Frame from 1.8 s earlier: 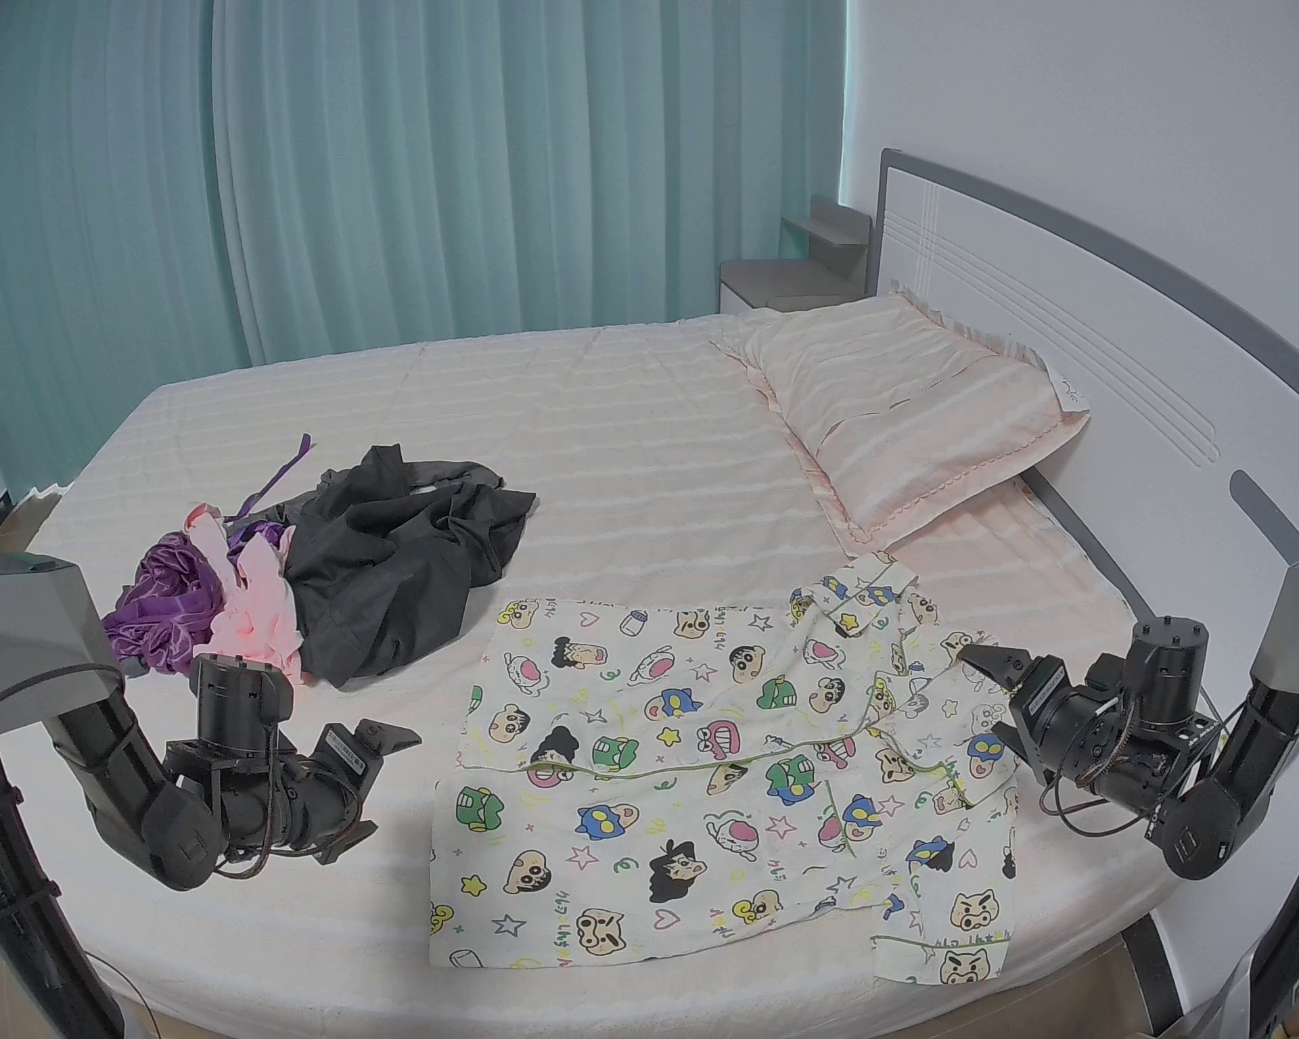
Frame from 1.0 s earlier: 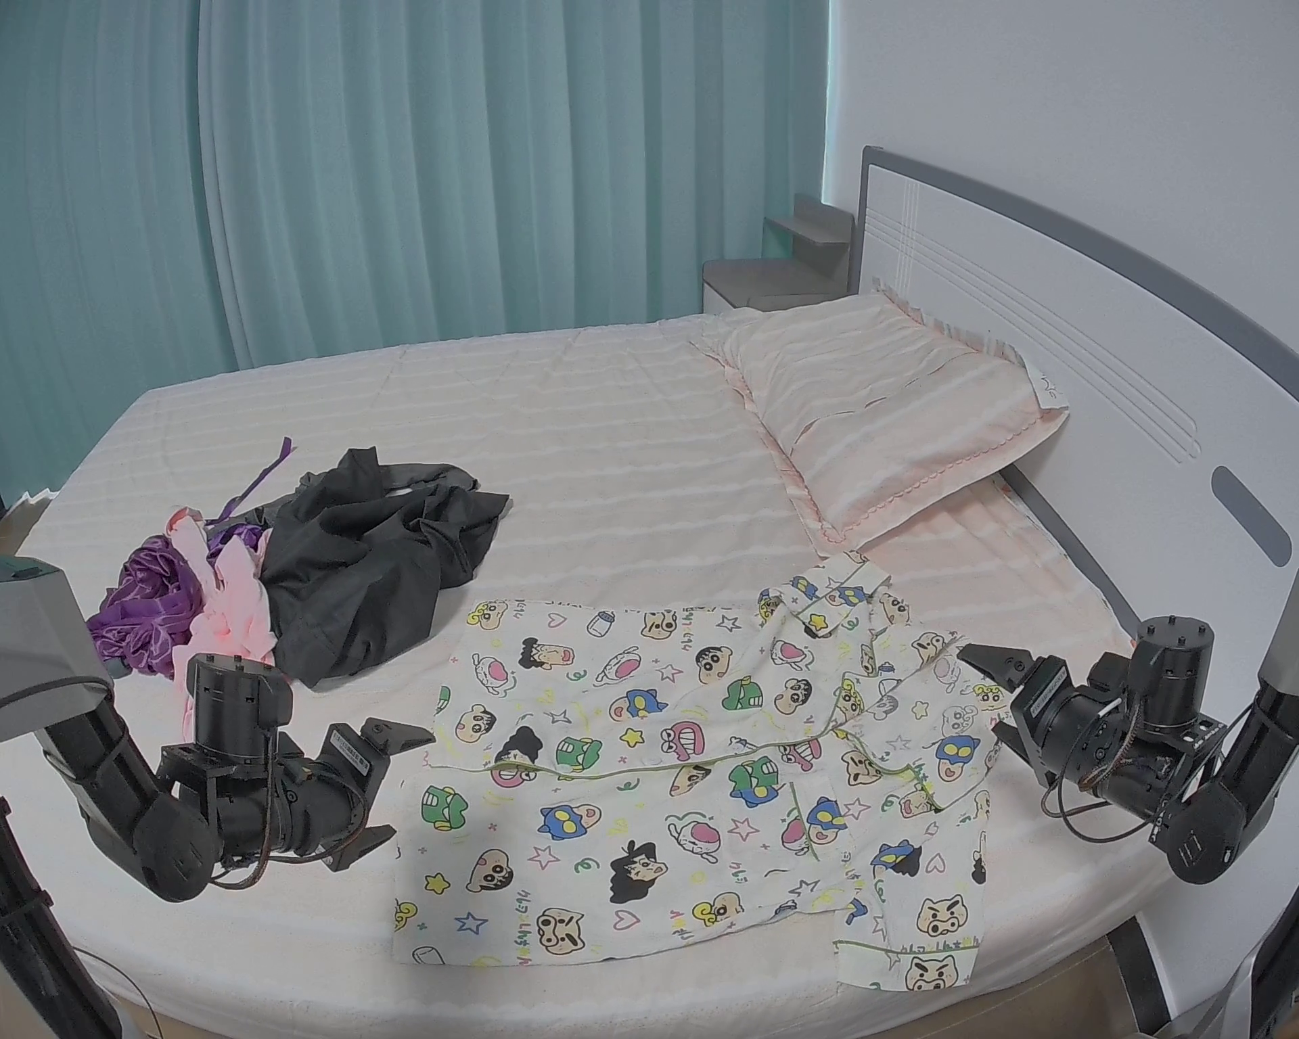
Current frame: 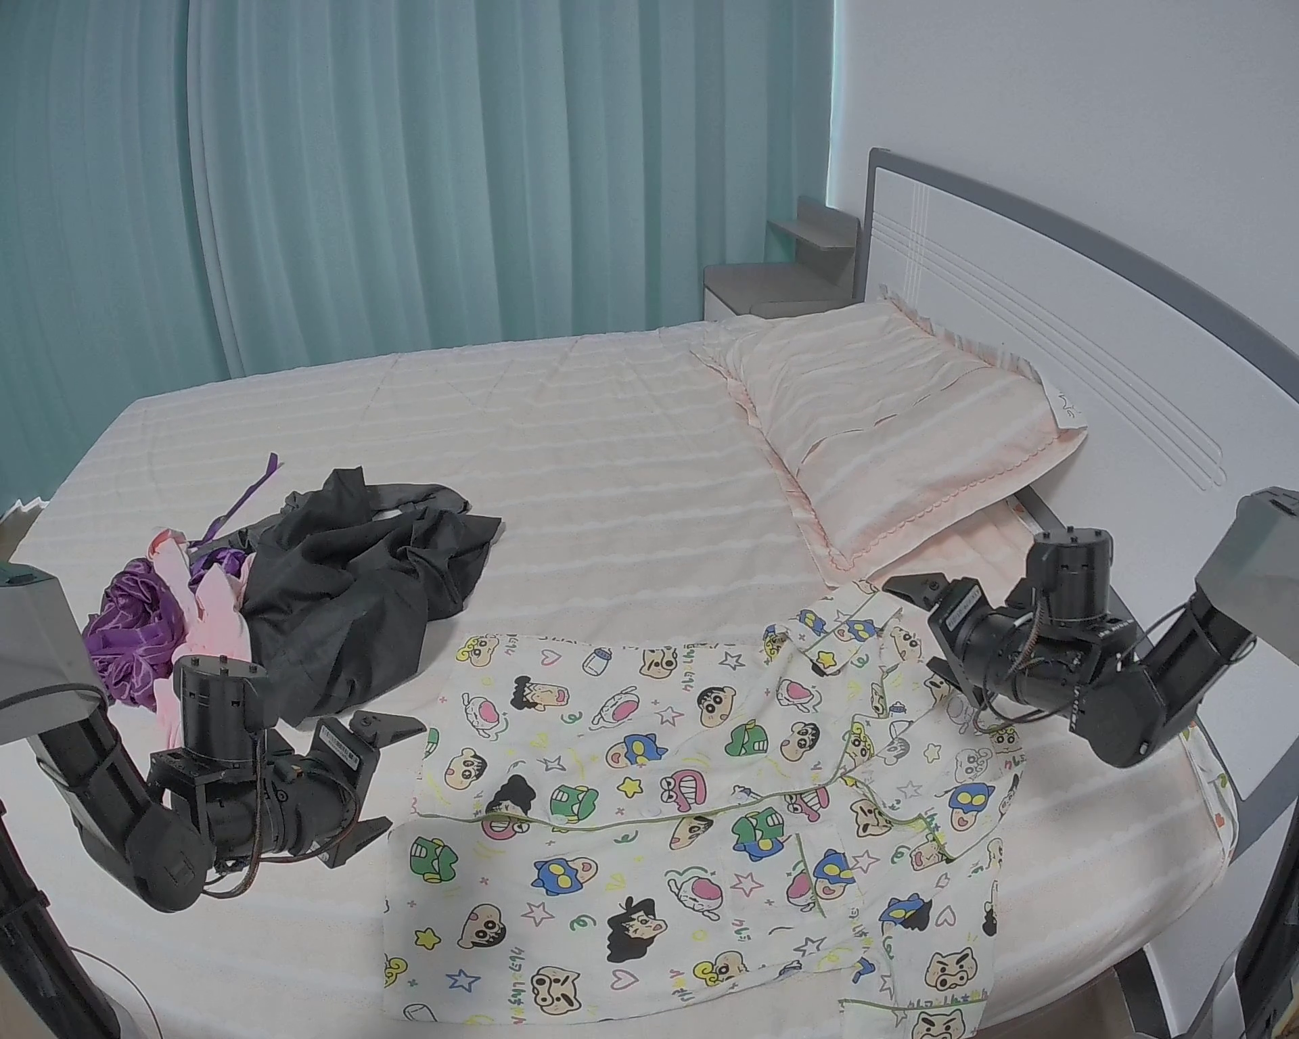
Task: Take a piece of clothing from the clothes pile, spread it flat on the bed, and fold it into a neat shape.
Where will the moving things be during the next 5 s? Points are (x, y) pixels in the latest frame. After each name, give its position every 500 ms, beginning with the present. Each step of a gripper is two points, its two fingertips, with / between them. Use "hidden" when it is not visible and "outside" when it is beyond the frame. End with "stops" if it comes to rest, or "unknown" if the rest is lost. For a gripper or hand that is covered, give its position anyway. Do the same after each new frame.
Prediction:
robot's right gripper: (887, 585)/(929, 659) (839, 571)/(886, 638) (804, 597)/(853, 658) (788, 619)/(840, 675) (792, 606)/(842, 662) (780, 532)/(826, 590) (786, 643)/(843, 690) (791, 549)/(845, 605) (792, 528)/(847, 574) (797, 608)/(853, 648) (774, 602)/(829, 641)

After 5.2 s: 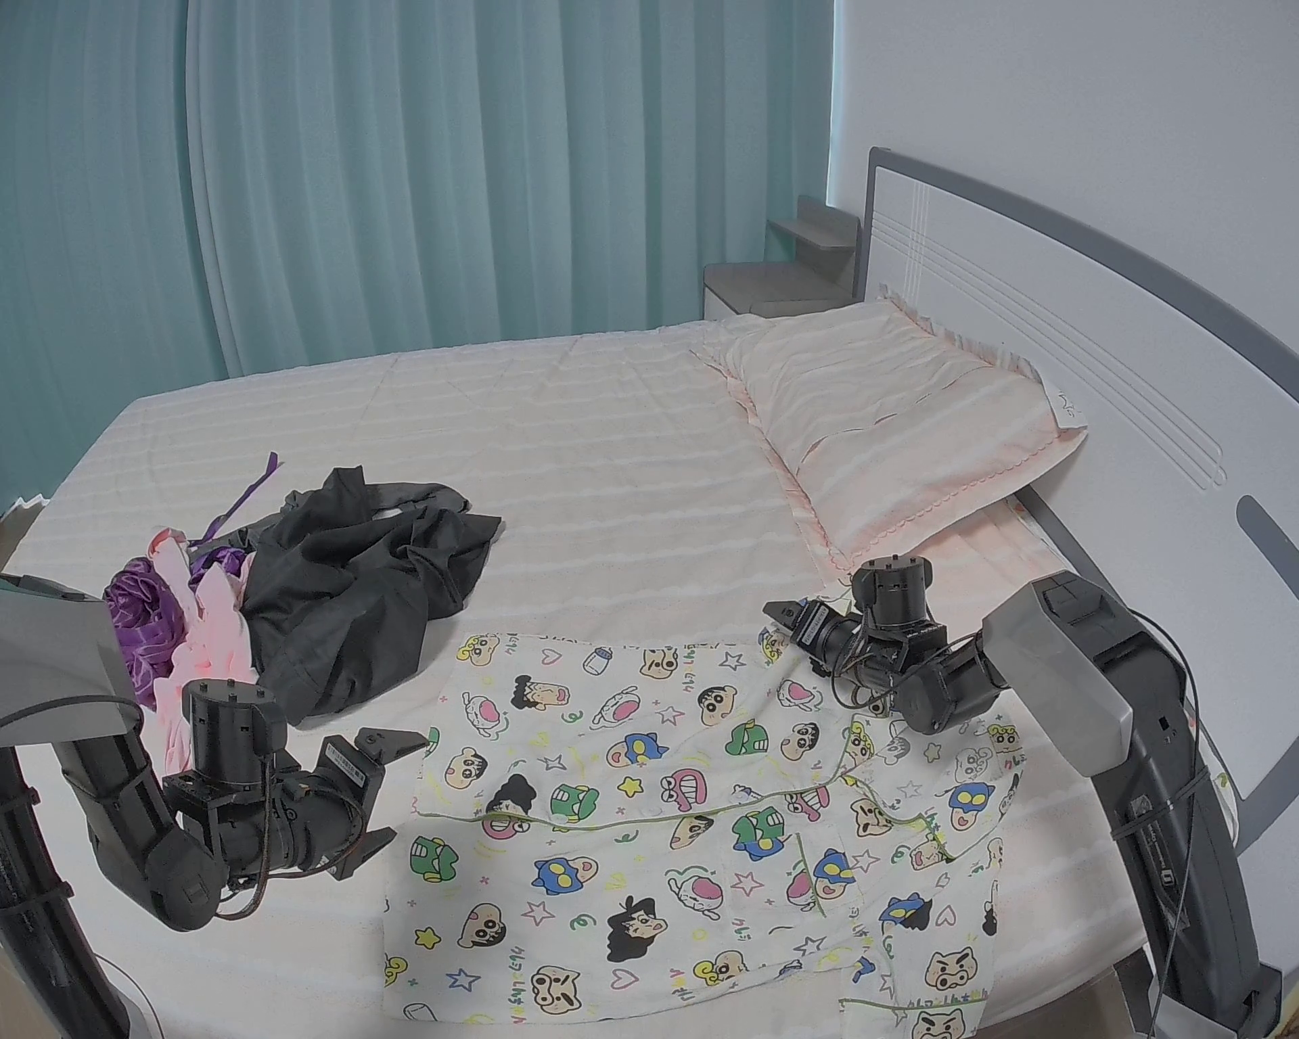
robot's right gripper: (772, 608)/(828, 646) (774, 512)/(817, 565) (753, 520)/(801, 571) (778, 580)/(830, 630) (773, 610)/(827, 657) (755, 540)/(799, 593) (746, 513)/(793, 566) (806, 553)/(858, 600) (872, 579)/(930, 608) (852, 608)/(903, 625) (896, 614)/(899, 615)

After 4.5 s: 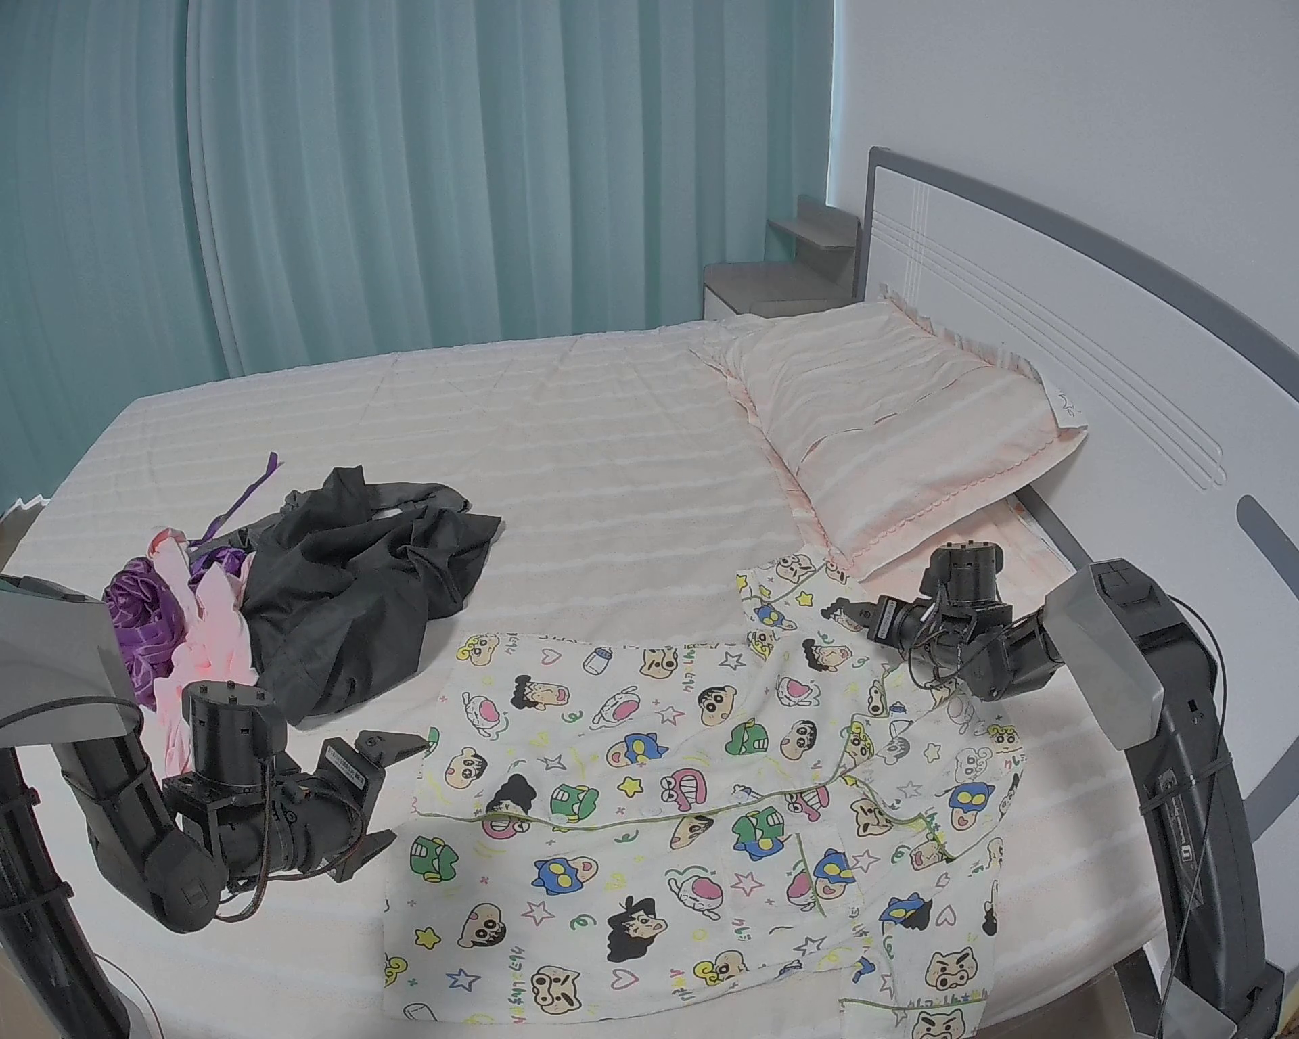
white cartoon-print pajama shirt: (706, 812) (706, 812) (710, 810) (710, 810) (710, 810) (710, 804) (705, 777) (730, 774) (769, 780) (781, 783) (781, 783)
robot's left gripper: (394, 831)/(425, 745) (394, 831)/(425, 745) (394, 831)/(425, 745) (393, 831)/(424, 745) (393, 832)/(424, 746) (399, 836)/(432, 750) (401, 829)/(434, 743) (399, 829)/(430, 743) (418, 780)/(456, 698) (481, 692)/(547, 635) (503, 699)/(572, 658)
robot's right gripper: (852, 608)/(903, 625) (896, 614)/(899, 615) (922, 608)/(924, 610) (906, 586)/(960, 620) (920, 624)/(977, 664) (898, 640)/(954, 693) (892, 649)/(948, 702) (892, 649)/(949, 701) (886, 645)/(943, 698) (876, 647)/(934, 700) (869, 653)/(928, 704)

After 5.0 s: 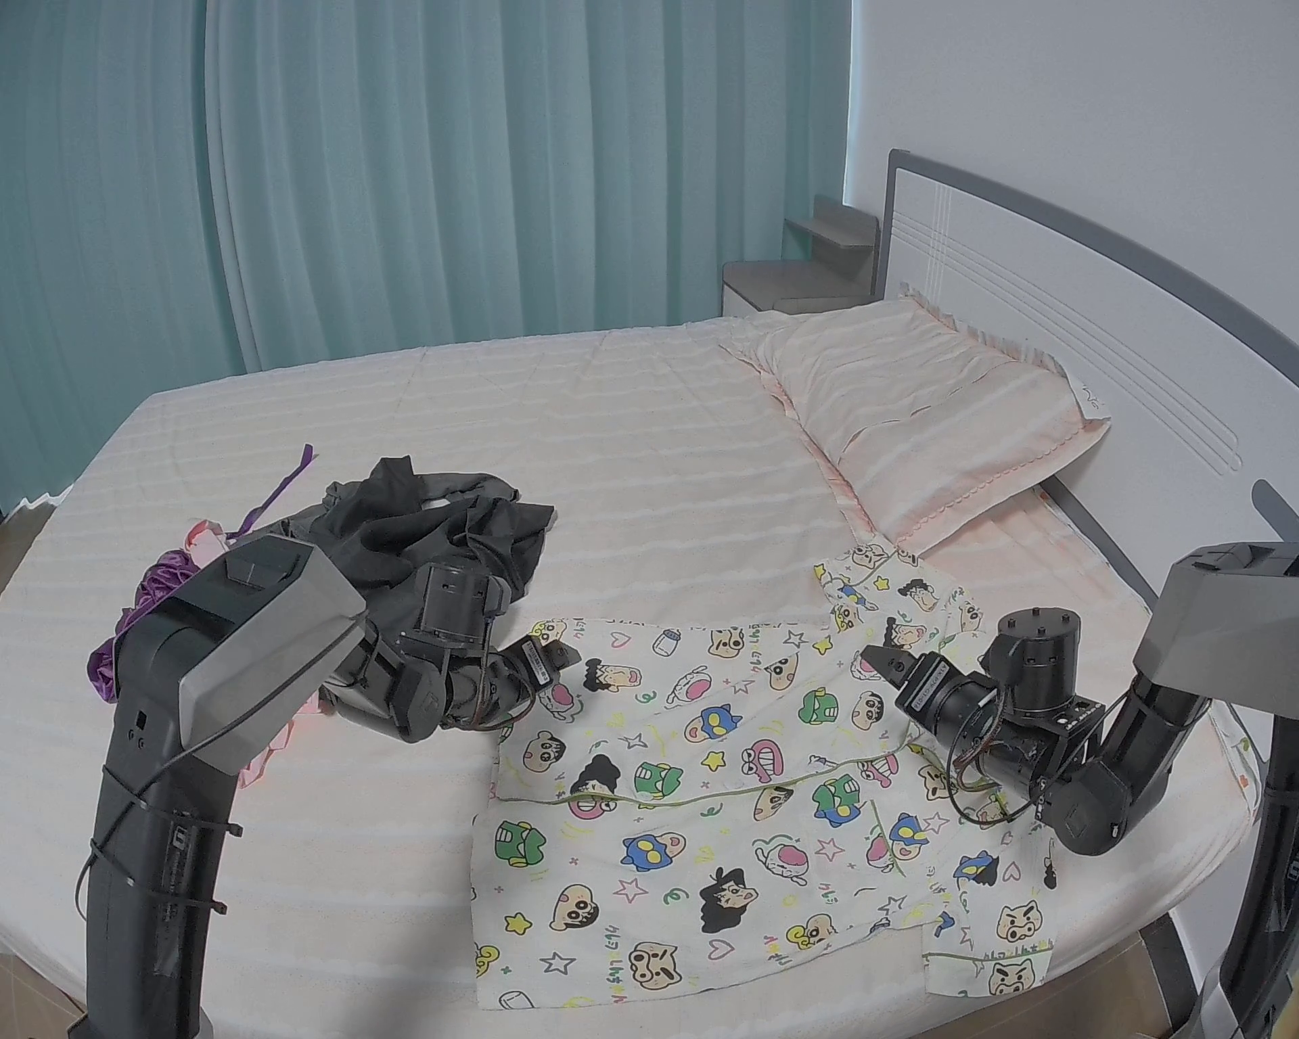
robot's left gripper: (503, 699)/(572, 658) (505, 696)/(561, 662) (497, 682)/(500, 680) (486, 671)/(497, 662) (488, 669)/(551, 622) (528, 663)/(563, 639) (507, 650)/(509, 648) (501, 672)/(550, 637) (538, 676)/(548, 669) (513, 670)/(516, 667) (499, 663)/(502, 660)

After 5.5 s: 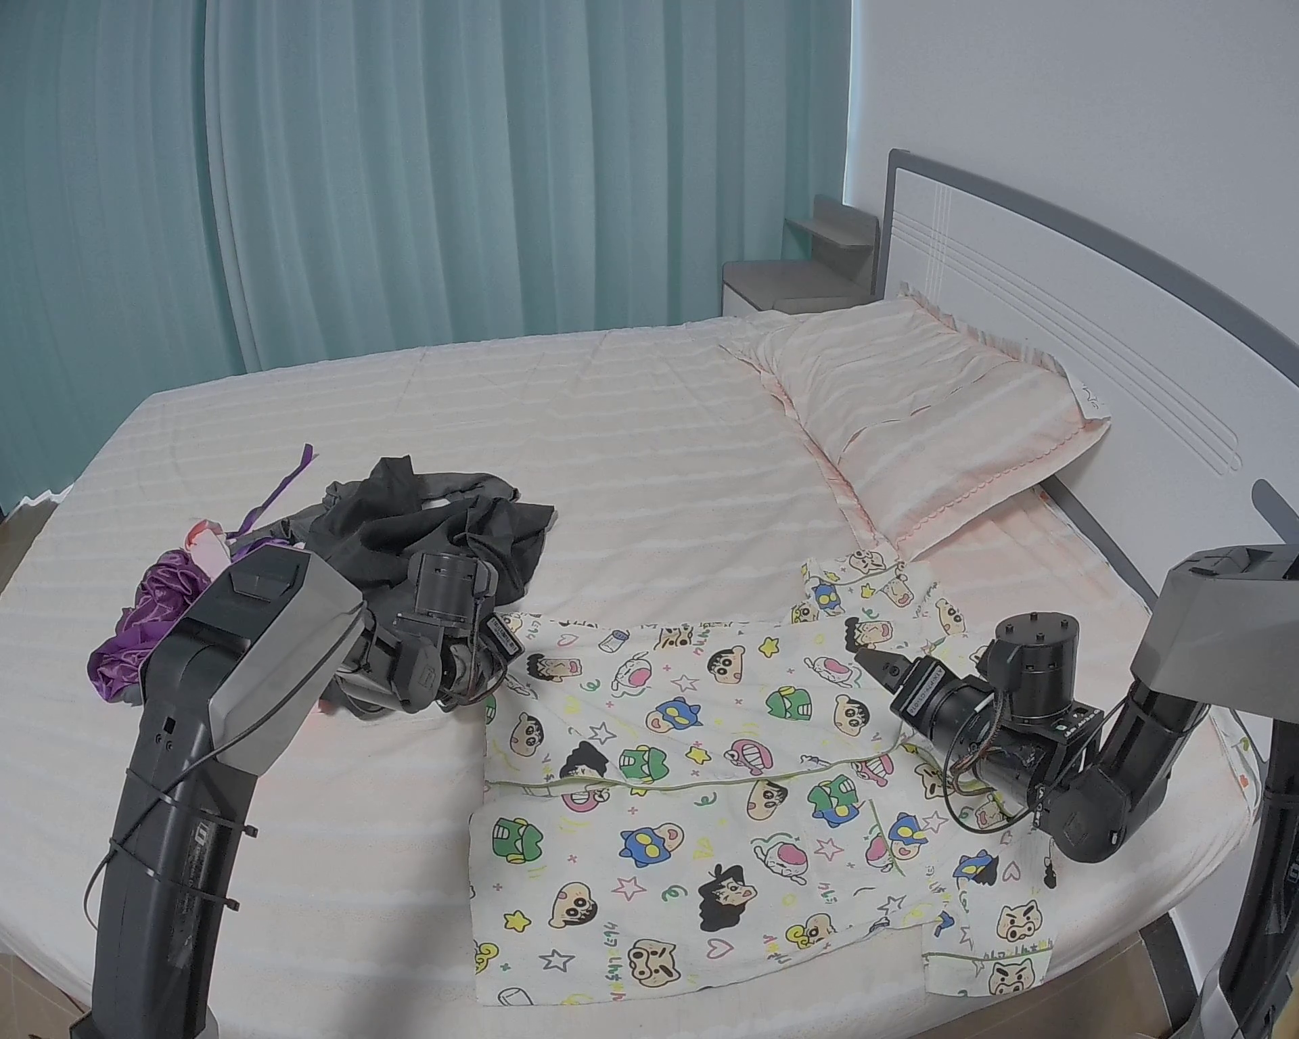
white cartoon-print pajama shirt: (769, 779) (769, 779) (769, 779) (765, 749) (761, 725) (759, 718) (757, 706) (755, 694) (753, 684) stops
robot's left gripper: (486, 660)/(489, 657) (434, 682)/(494, 630) (409, 757)/(472, 697) (419, 853)/(469, 778) (417, 903)/(468, 831) (426, 905)/(481, 835) (457, 890)/(529, 836) (482, 879)/(568, 848) (499, 862)/(585, 829) (516, 822)/(520, 820) (497, 807)/(499, 805)
robot's right gripper: (863, 655)/(923, 706) (866, 655)/(926, 707) (889, 670)/(949, 720) (927, 715)/(985, 762) (927, 737)/(987, 781) (923, 749)/(983, 790) (922, 748)/(984, 788) (928, 742)/(989, 783) (933, 737)/(993, 779) (990, 732)/(1051, 767) (967, 806)/(1032, 816)

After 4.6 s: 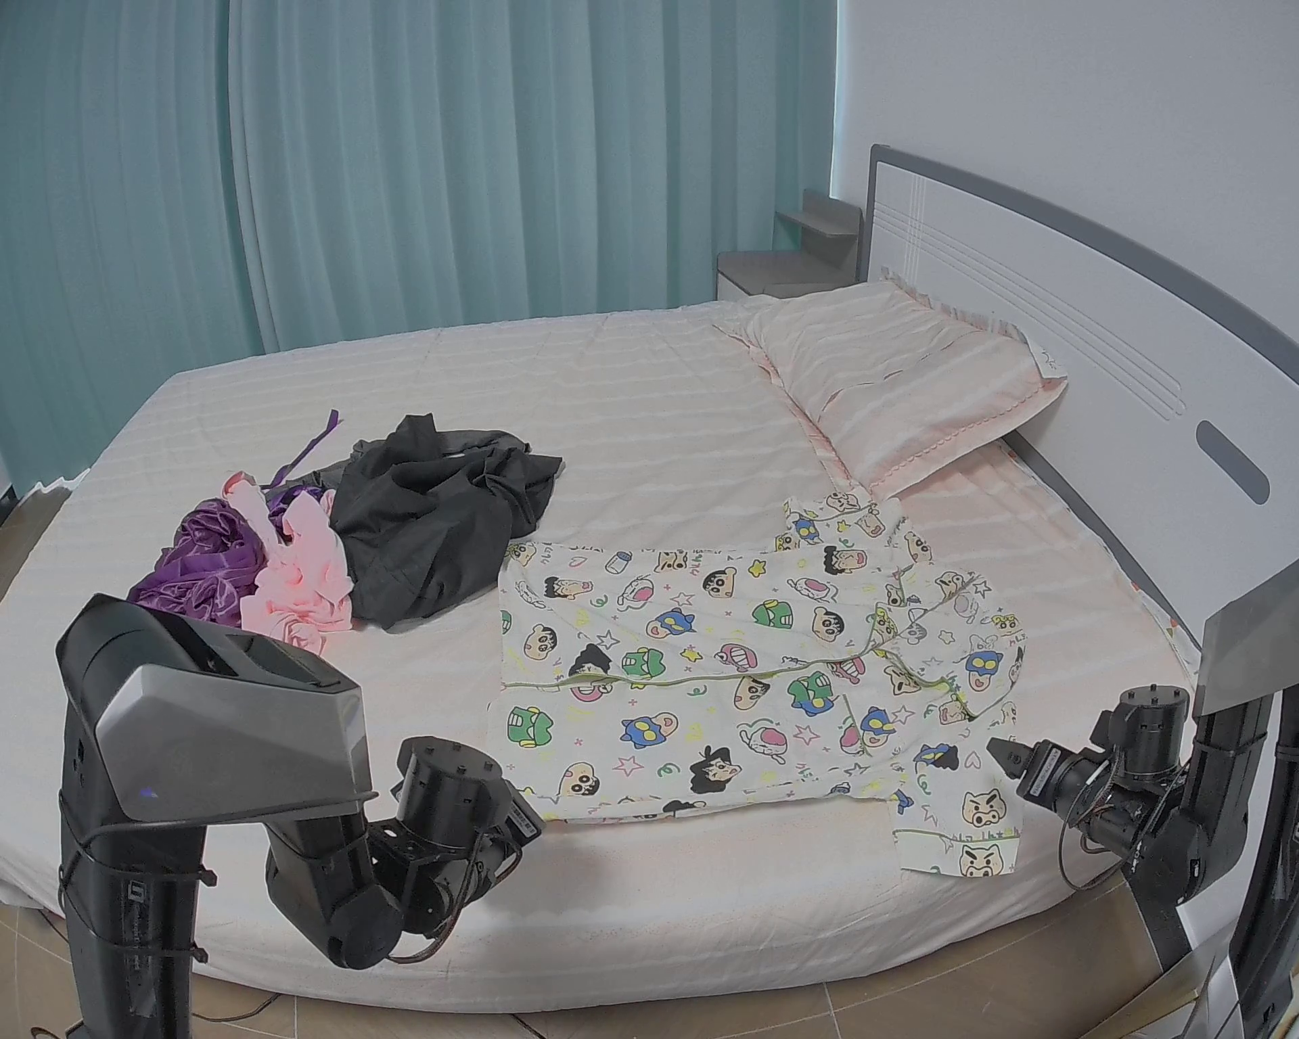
white cartoon-print pajama shirt: (755, 674) (753, 674) (753, 674) (753, 676) (757, 684) (764, 693) stops
robot's left gripper: (508, 809)/(511, 807) (497, 810)/(500, 808) (498, 816)/(501, 814) (499, 817)/(502, 815) (505, 828)/(508, 826) (505, 844)/(509, 842) (497, 877)/(501, 877) (474, 888)/(542, 872) (482, 860)/(569, 850) (512, 850)/(551, 846) (505, 855)/(510, 854)
robot's right gripper: (994, 742)/(1057, 772) (967, 816)/(1033, 822) (952, 843)/(1012, 844) (977, 849)/(988, 849) (1008, 857)/(1010, 857) (1033, 867)/(1036, 867) (1052, 876)/(1054, 875) stops

